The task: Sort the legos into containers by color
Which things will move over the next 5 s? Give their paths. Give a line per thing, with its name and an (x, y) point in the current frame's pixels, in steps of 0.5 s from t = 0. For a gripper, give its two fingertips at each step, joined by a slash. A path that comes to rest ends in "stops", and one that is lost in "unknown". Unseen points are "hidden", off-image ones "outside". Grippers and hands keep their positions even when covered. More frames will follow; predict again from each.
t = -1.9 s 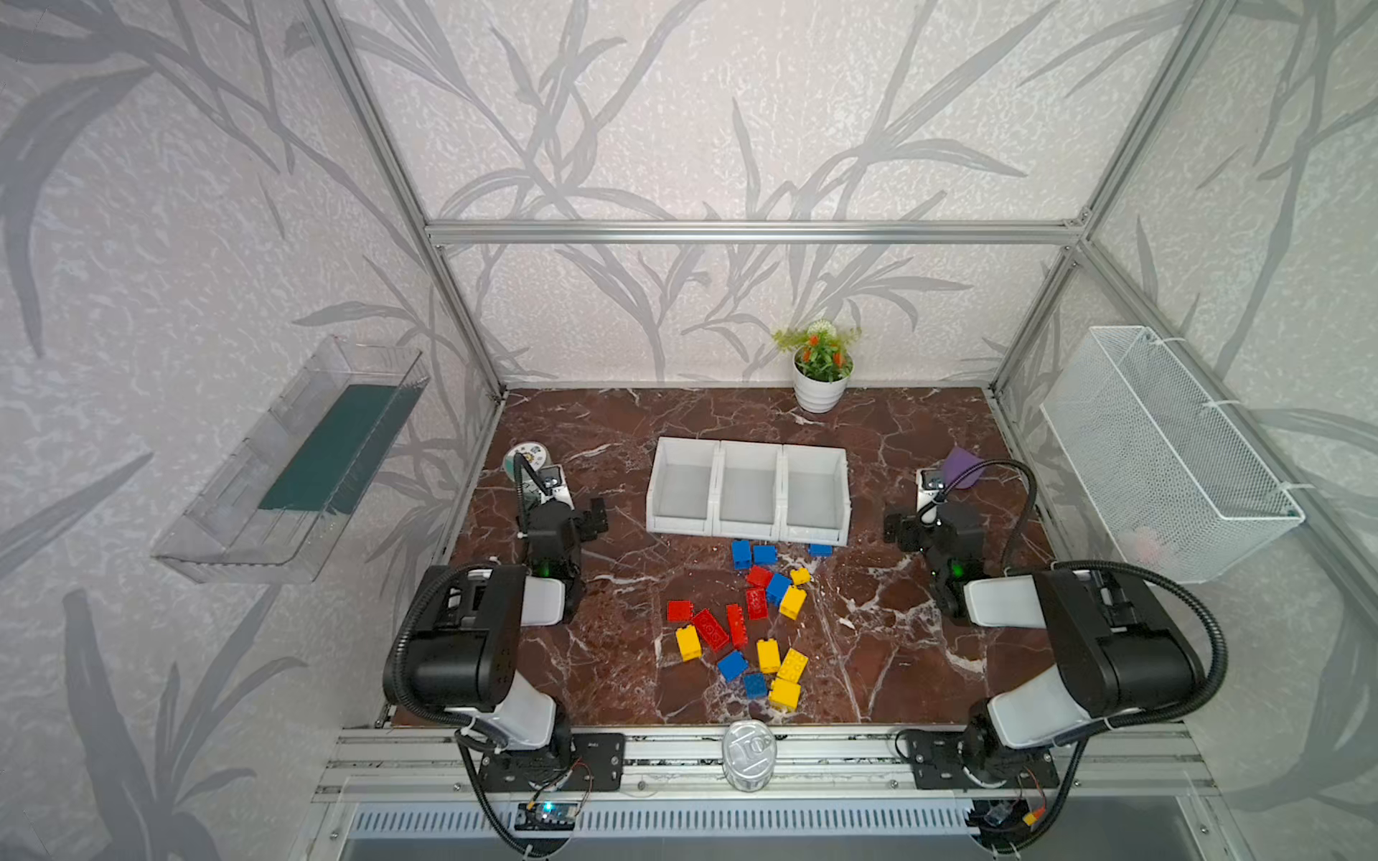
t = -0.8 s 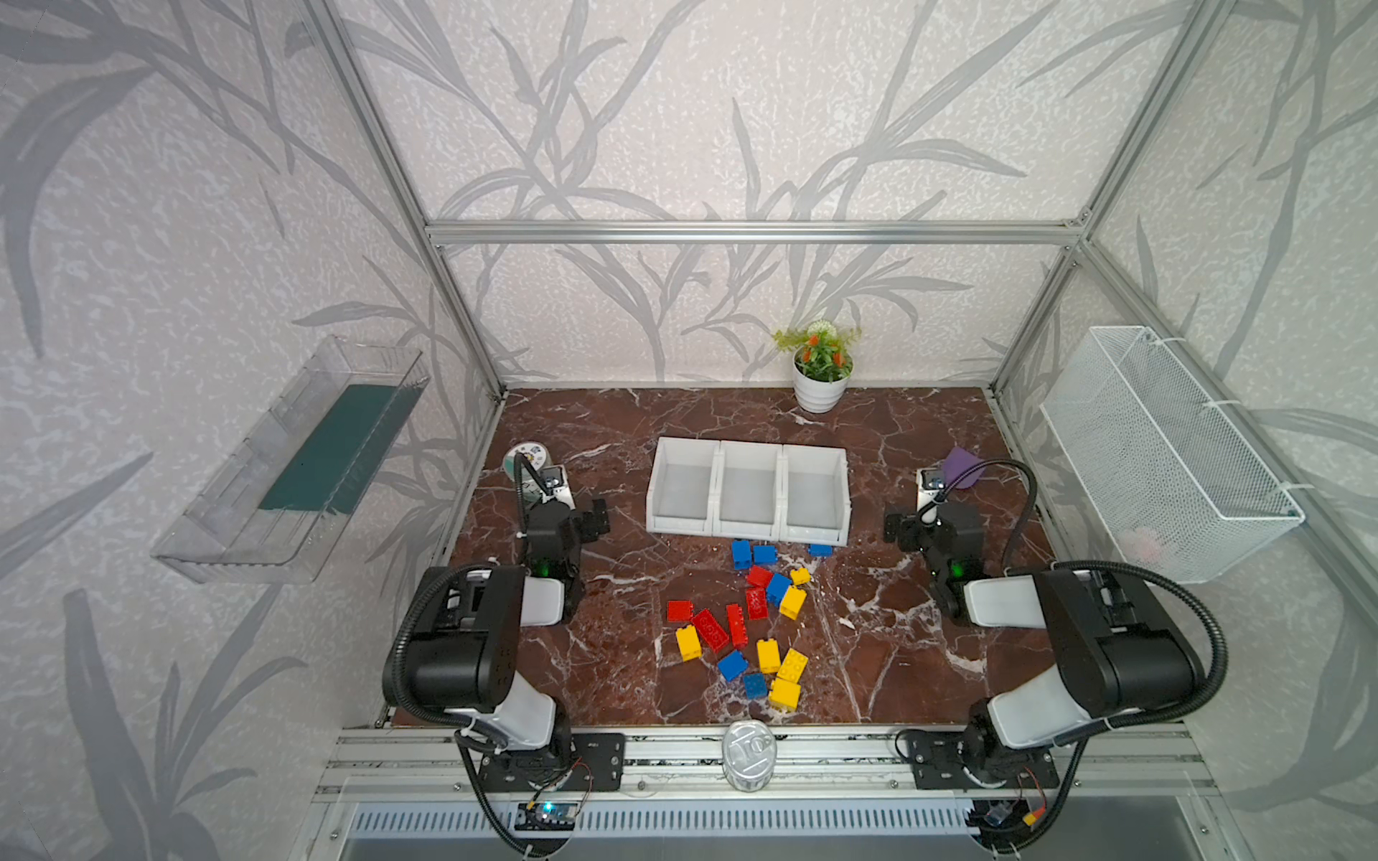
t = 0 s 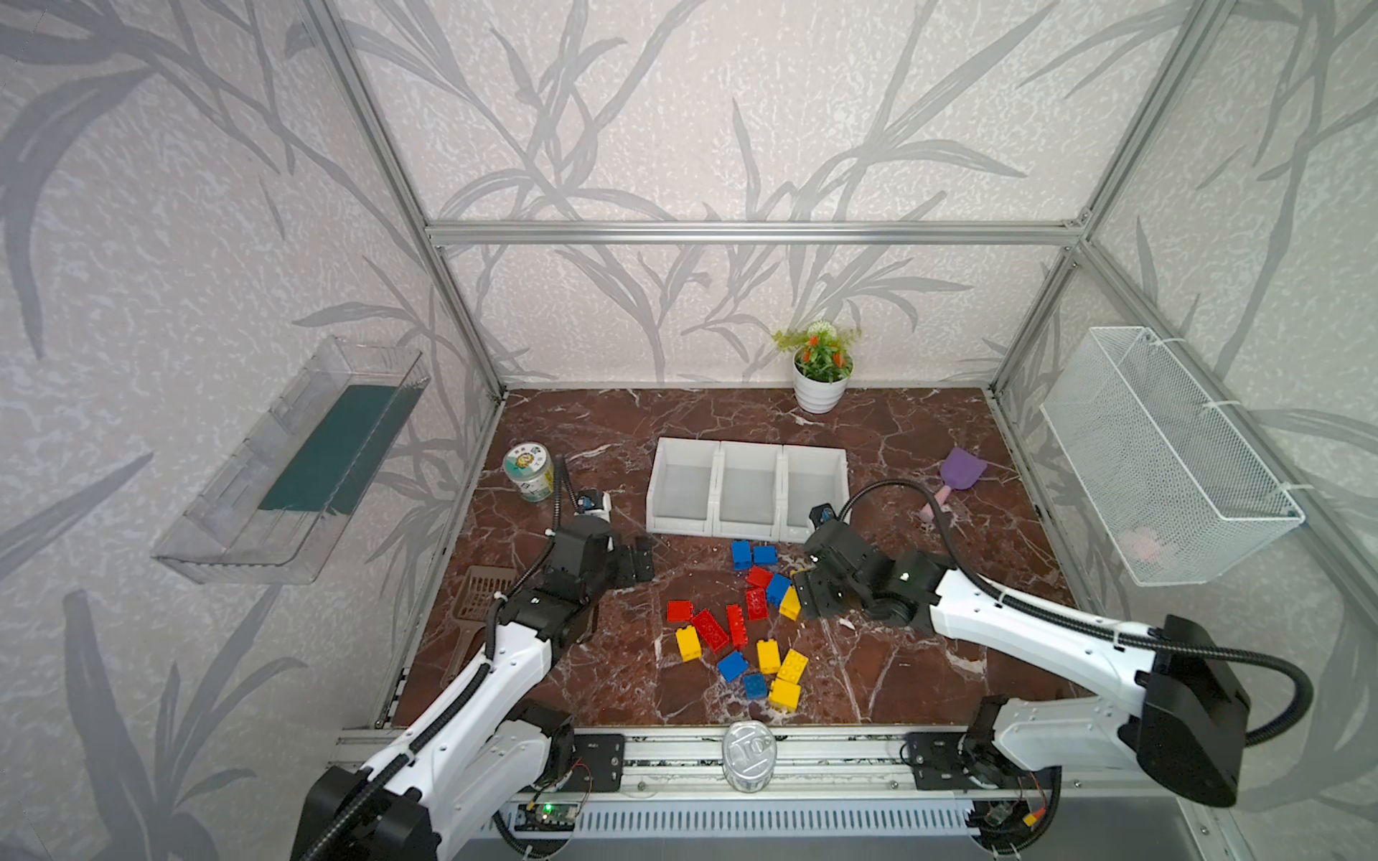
yellow lego brick: (792, 603) hidden hidden hidden hidden hidden hidden (805, 512) stops
robot's left gripper: (596, 546)/(649, 541) (605, 560)/(657, 554) (609, 565)/(660, 558) (610, 569)/(661, 562) (611, 570)/(662, 563) (612, 568)/(662, 561) (613, 574)/(663, 566) (619, 581)/(670, 576) (648, 594)/(696, 599) (697, 579)/(743, 592) (726, 548)/(768, 554)
robot's right gripper: (800, 585)/(848, 570) (781, 608)/(829, 598) (772, 597)/(815, 591) (802, 604)/(836, 601) (807, 604)/(825, 602) (814, 555)/(833, 553) (798, 501)/(816, 500) (791, 502)/(824, 499) (832, 559)/(868, 556) (853, 590)/(890, 590) (857, 596)/(893, 597)

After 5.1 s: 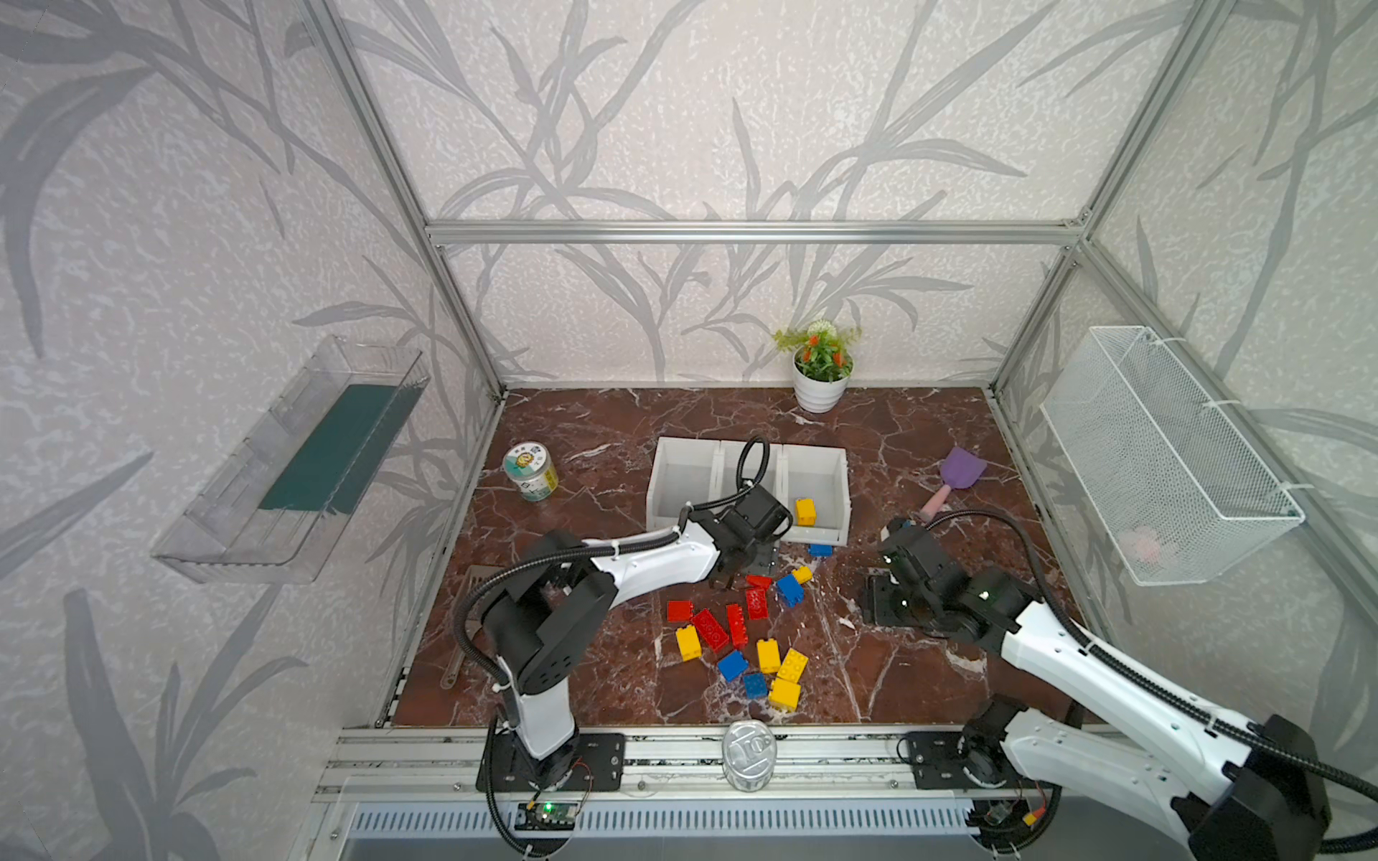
robot's left gripper: (728, 548)/(768, 553) (731, 552)/(751, 553) (731, 559)/(745, 560) (742, 536)/(757, 538) (740, 484)/(765, 486) (734, 494)/(765, 497) (729, 574)/(762, 579) (742, 595)/(773, 599) (750, 598)/(773, 602) (752, 593)/(768, 596) (703, 512)/(720, 512)

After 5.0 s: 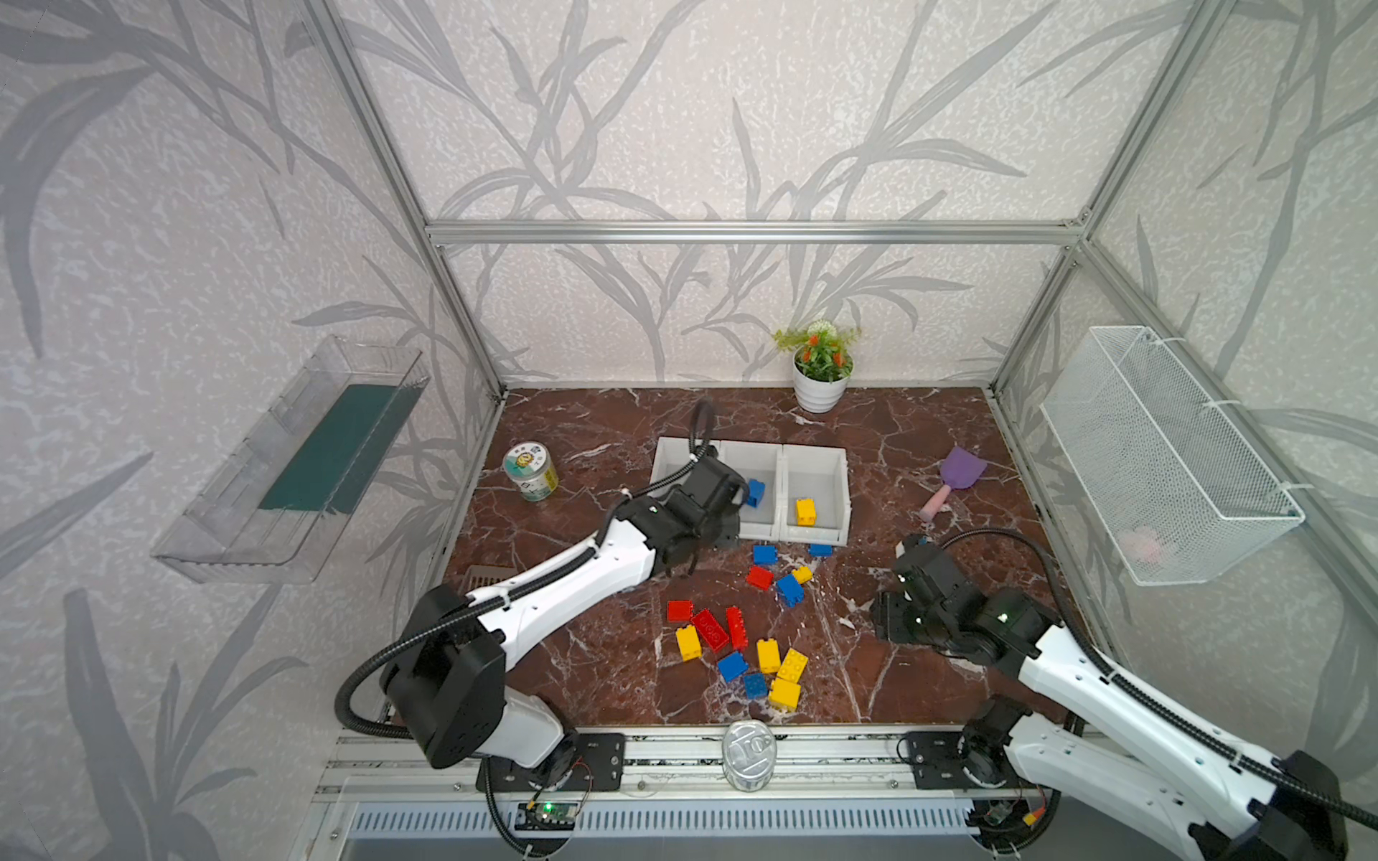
robot's left gripper: (711, 519)/(728, 519) (673, 473)/(689, 472) (675, 475)/(702, 473) (650, 517)/(679, 513) (632, 557)/(661, 549) (622, 570)/(651, 560) (619, 580)/(647, 569) stops
robot's right gripper: (871, 613)/(908, 616) (869, 613)/(906, 616) (871, 609)/(908, 610) (860, 612)/(897, 611) (810, 648)/(846, 636) (779, 674)/(821, 659) (773, 686)/(815, 671) (764, 690)/(807, 676) (774, 692)/(814, 682) (794, 694)/(824, 688) (812, 630)/(840, 627)

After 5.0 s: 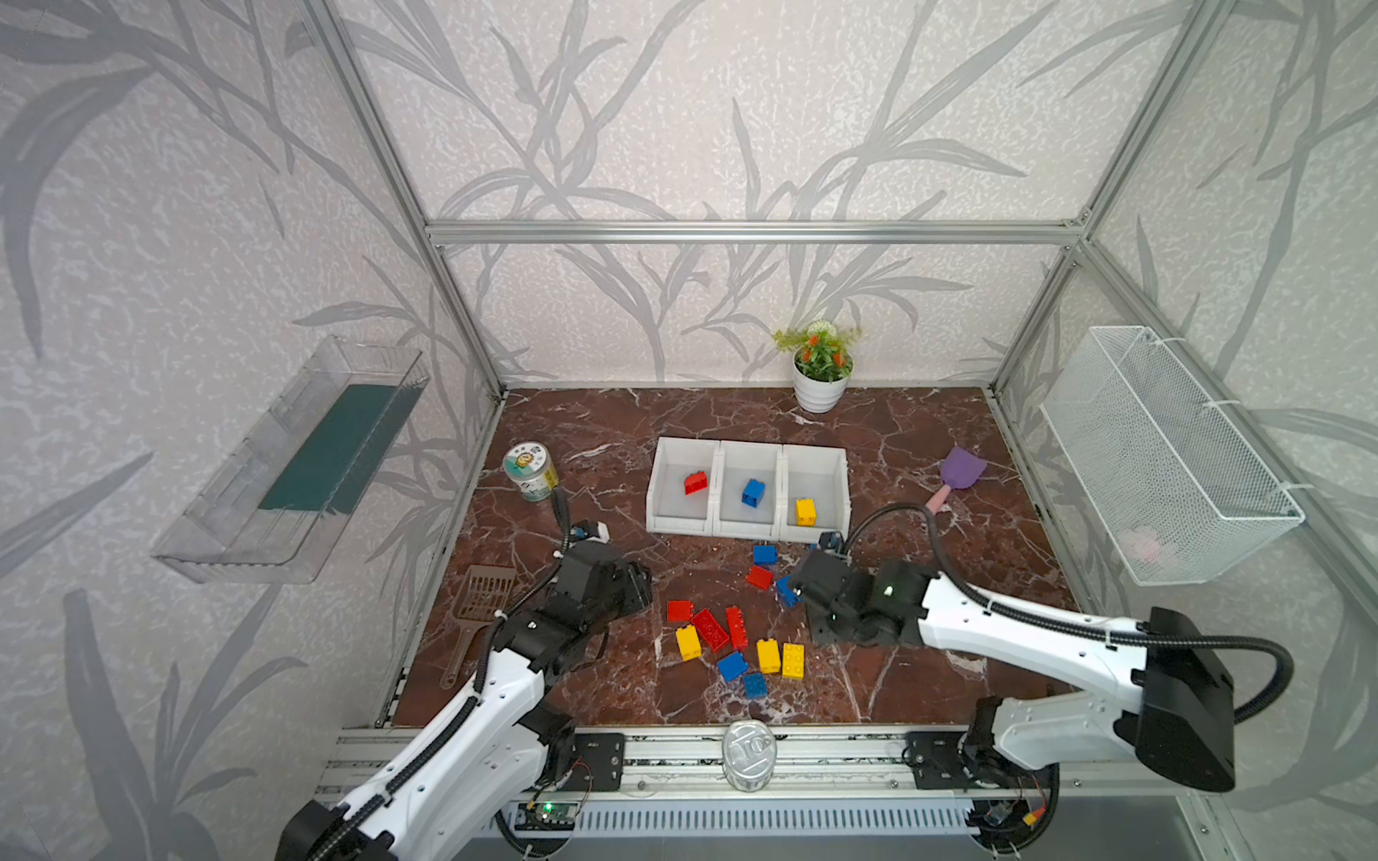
robot's left gripper: (621, 583)/(649, 572) (620, 586)/(648, 575) (620, 596)/(648, 584) (629, 600)/(657, 590) (652, 622)/(681, 616) (660, 637)/(690, 631) (674, 642)/(705, 639) (676, 643)/(696, 642) (696, 598)/(713, 598) (794, 492)/(810, 495) (816, 476)/(839, 481)
robot's right gripper: (812, 618)/(841, 616) (795, 505)/(820, 503) (796, 487)/(830, 485) (794, 490)/(833, 487) (815, 559)/(857, 552) (837, 582)/(880, 580) (837, 583)/(880, 583) (842, 589)/(886, 590) (851, 581)/(895, 583) (865, 585)/(910, 587) (879, 597)/(924, 600)

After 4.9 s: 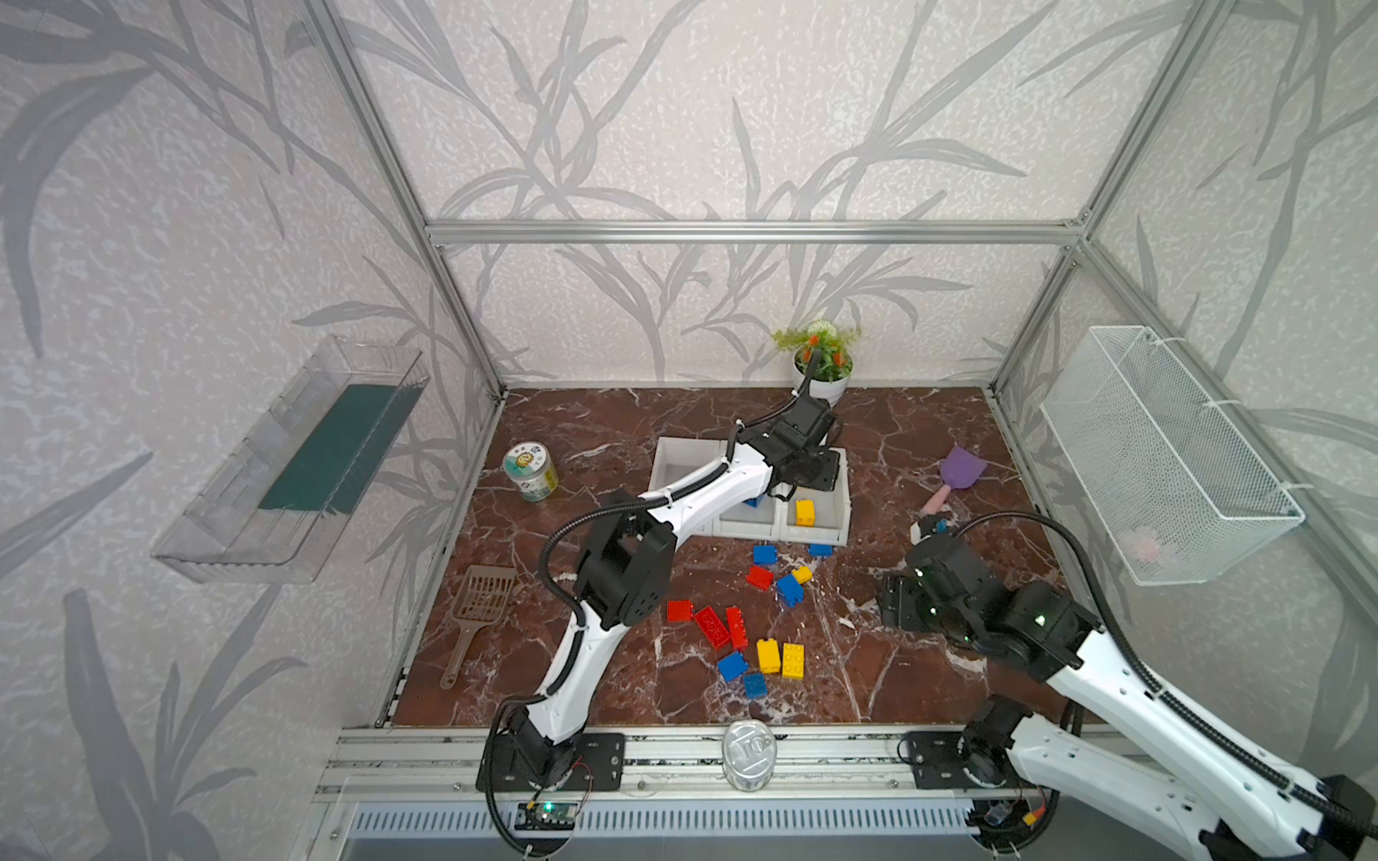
blue lego brick: (788, 588) (788, 588) (788, 588) (788, 588) hidden hidden hidden hidden hidden (745, 504) (745, 504)
robot's left gripper: (820, 472)/(837, 475) (807, 483)/(832, 488) (719, 522)/(748, 524) (650, 573)/(680, 570) (638, 579)/(667, 573) (635, 586)/(665, 579) (632, 588)/(661, 581) (631, 592)/(660, 584) (632, 596)/(661, 588) (642, 605)/(672, 599) (691, 603)/(721, 603)
robot's right gripper: (877, 593)/(922, 597) (881, 598)/(926, 602) (857, 605)/(901, 605) (800, 600)/(838, 590) (776, 596)/(805, 585) (779, 600)/(797, 593) (769, 574)/(785, 566) (738, 499)/(754, 493) (734, 507)/(762, 498) (773, 512)/(805, 503) (827, 579)/(861, 574)

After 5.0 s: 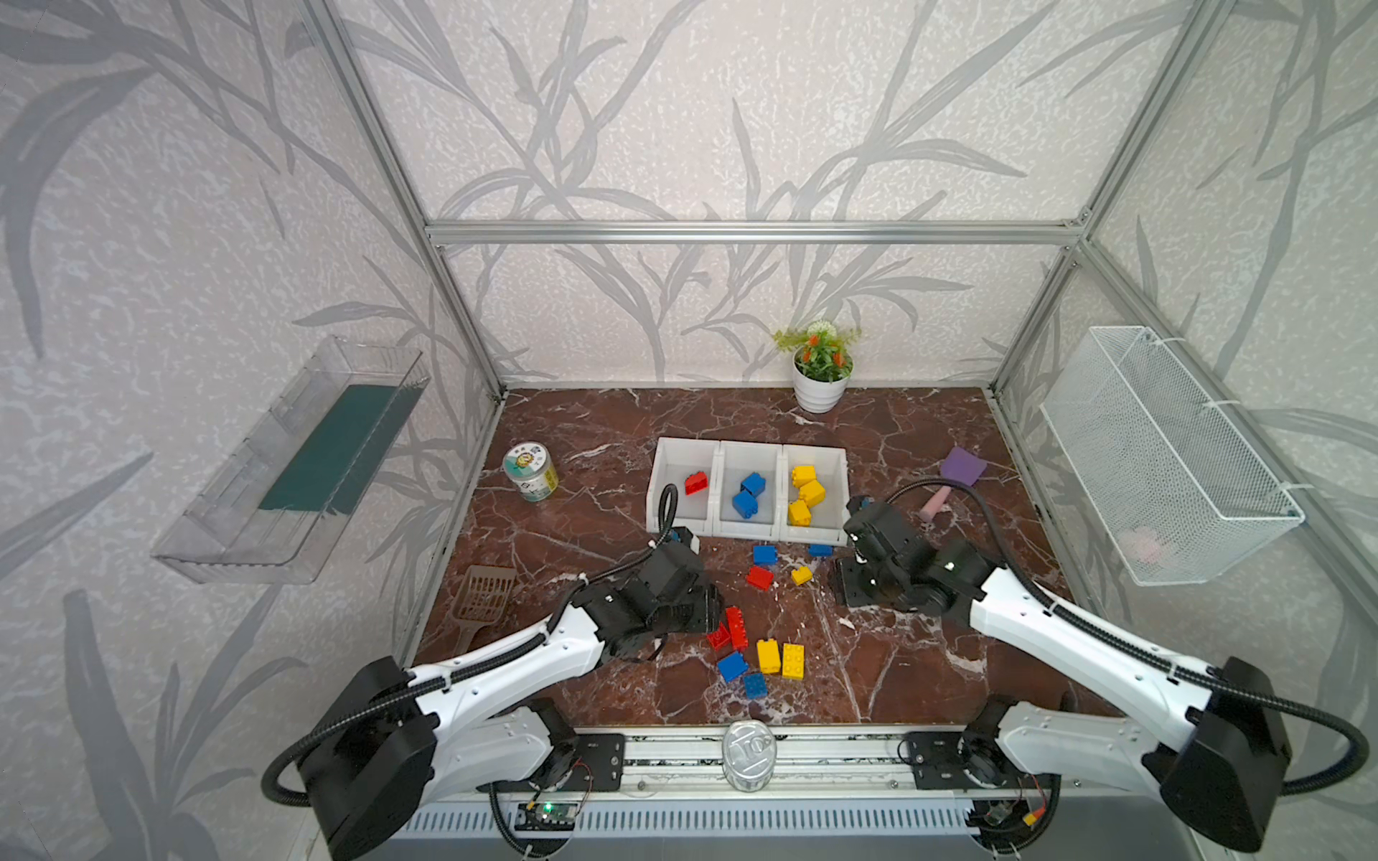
long red lego brick: (736, 626) (736, 626) (737, 626) (739, 627) (742, 628) (743, 626) (743, 624) (689, 489) stops
robot's left gripper: (693, 604)/(723, 604) (723, 611)/(754, 614) (732, 614)/(763, 617) (742, 612)/(769, 618) (734, 611)/(763, 618) (734, 621)/(757, 627) (742, 600)/(755, 602) (683, 474)/(696, 473) (682, 477)/(705, 476) (670, 494)/(696, 491) (632, 554)/(660, 547)
robot's right gripper: (829, 580)/(862, 575) (843, 588)/(877, 585) (853, 593)/(888, 591) (854, 596)/(890, 594) (854, 596)/(889, 594) (854, 597)/(890, 596) (858, 597)/(891, 596) (856, 599)/(888, 597) (857, 600)/(890, 598) (858, 605)/(893, 602) (815, 626)/(848, 617)

